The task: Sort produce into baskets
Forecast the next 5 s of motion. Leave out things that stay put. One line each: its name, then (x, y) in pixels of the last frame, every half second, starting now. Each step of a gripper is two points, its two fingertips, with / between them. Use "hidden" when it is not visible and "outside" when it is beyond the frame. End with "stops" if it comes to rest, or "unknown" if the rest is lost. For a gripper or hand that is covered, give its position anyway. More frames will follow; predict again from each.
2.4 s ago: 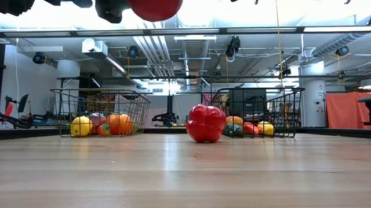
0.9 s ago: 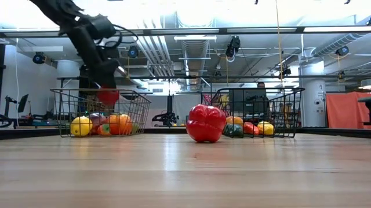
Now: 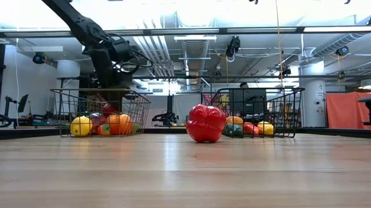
red apple: (110, 112) (107, 121) stops
robot's left gripper: (114, 106)/(120, 110) (113, 106)/(120, 111) (119, 94)/(126, 97) (117, 57)/(119, 49) (94, 3)/outside (96, 9)/outside (97, 11)/outside (97, 11)/outside (97, 11)/outside (97, 12)/outside (98, 18)/outside
robot's right gripper: outside outside outside outside/(197, 13) (187, 7)/(216, 67) (361, 34)/outside outside outside outside outside outside

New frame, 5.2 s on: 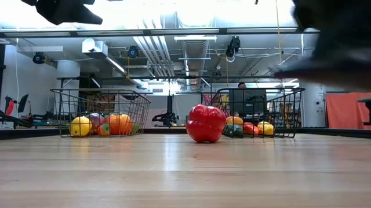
dark purple eggplant: (330, 72) (225, 25) (248, 62) (259, 88) (262, 105) (263, 118) (264, 121) (266, 127) stops
robot's left gripper: (101, 20)/(92, 3) (107, 3)/outside (106, 7)/outside (105, 9)/outside (105, 8)/outside (106, 8)/outside (105, 9)/outside (106, 13)/outside (106, 14)/outside (44, 54)/(22, 24) outside
robot's right gripper: (318, 62)/(328, 80) (212, 16)/(219, 27) (237, 59)/(246, 60) (255, 86)/(264, 85) (252, 107)/(261, 106) (254, 116)/(263, 115) (253, 116)/(263, 115) (252, 116)/(264, 114) (239, 90)/(254, 91) (222, 58)/(236, 64) (209, 47)/(223, 56)

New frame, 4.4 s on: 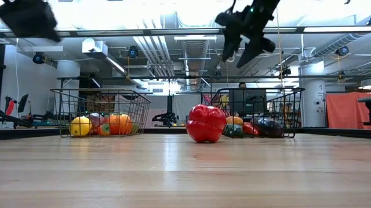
green mango: hidden hidden hidden hidden hidden (54, 23) (94, 37) (109, 65) (111, 88) (113, 103) (112, 125)
robot's left gripper: (59, 39)/outside outside outside outside outside (52, 46)/(36, 35) (108, 37)/(108, 34) (114, 67)/(112, 65) (116, 93)/(112, 91) (117, 101)/(113, 99) (119, 100)/(115, 99)
robot's right gripper: (224, 62)/(238, 67) (209, 48)/(224, 57) (209, 46)/(224, 55) (209, 46)/(224, 55) (209, 46)/(224, 55) (207, 33)/(221, 45) (208, 21)/(222, 35) (208, 26)/(222, 41) (209, 30)/(224, 44) (210, 32)/(225, 46) (212, 35)/(227, 49)

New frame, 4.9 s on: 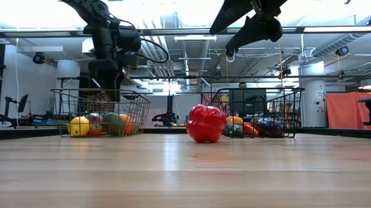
red bell pepper: (206, 124) (206, 124) (206, 124) (206, 124) (206, 124) (206, 124) (206, 124) (206, 124) (206, 124) (197, 121) (191, 119)
robot's left gripper: (118, 101)/(114, 100) (128, 76)/(126, 73) (111, 62)/(106, 57) (88, 49)/(77, 37) (98, 49)/(92, 40) (102, 44)/(96, 36) (102, 50)/(98, 45) (104, 53)/(102, 50) (106, 51)/(104, 46) (111, 41)/(108, 34) (111, 41)/(108, 33)
robot's right gripper: (211, 34)/(226, 48) (209, 33)/(225, 48) (211, 41)/(228, 60) (246, 63)/(262, 70) (212, 52)/(228, 57) (199, 81)/(216, 82) (197, 78)/(217, 78) (203, 90)/(223, 89) (208, 104)/(227, 102) (207, 106)/(225, 104) (192, 106)/(210, 106)

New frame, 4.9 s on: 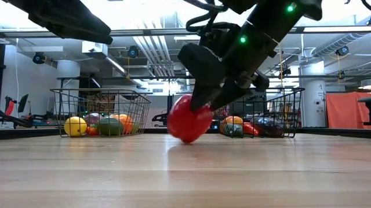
red bell pepper: (190, 118) (194, 120) (199, 122) (200, 122) (197, 122) (198, 122) (194, 122) (190, 120) (183, 85) (189, 58) (223, 75)
robot's left gripper: (111, 41)/(109, 33) (115, 50)/(112, 44) (138, 59)/(139, 55) (146, 74)/(147, 75) (150, 91)/(152, 95) (153, 93)/(155, 97) (155, 96)/(156, 100) (154, 97)/(155, 101) (148, 73)/(146, 73) (127, 20)/(120, 8) (123, 22)/(115, 10)
robot's right gripper: (193, 108)/(212, 108) (190, 83)/(207, 85) (224, 65)/(246, 72) (227, 93)/(239, 85) (203, 96)/(213, 91) (201, 110)/(210, 104) (199, 124)/(209, 116) (197, 123)/(206, 117) (184, 86)/(195, 88) (191, 40)/(204, 45) (231, 60)/(245, 59)

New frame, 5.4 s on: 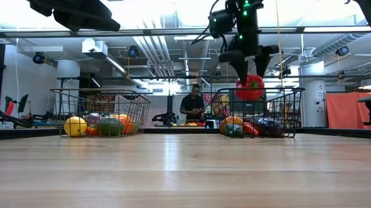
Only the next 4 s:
red bell pepper: (250, 88) (247, 99) (247, 105) (246, 109) (246, 112) (246, 113) stops
robot's left gripper: (118, 27)/(110, 17) (118, 28)/(110, 18) (108, 2)/outside outside outside outside outside outside outside
robot's right gripper: (246, 83)/(261, 79) (241, 93)/(257, 90) (243, 103)/(259, 100) (241, 103)/(257, 100) (239, 109)/(256, 105) (239, 111)/(257, 107) (239, 106)/(257, 102) (229, 73)/(245, 73) (200, 36)/(209, 48)

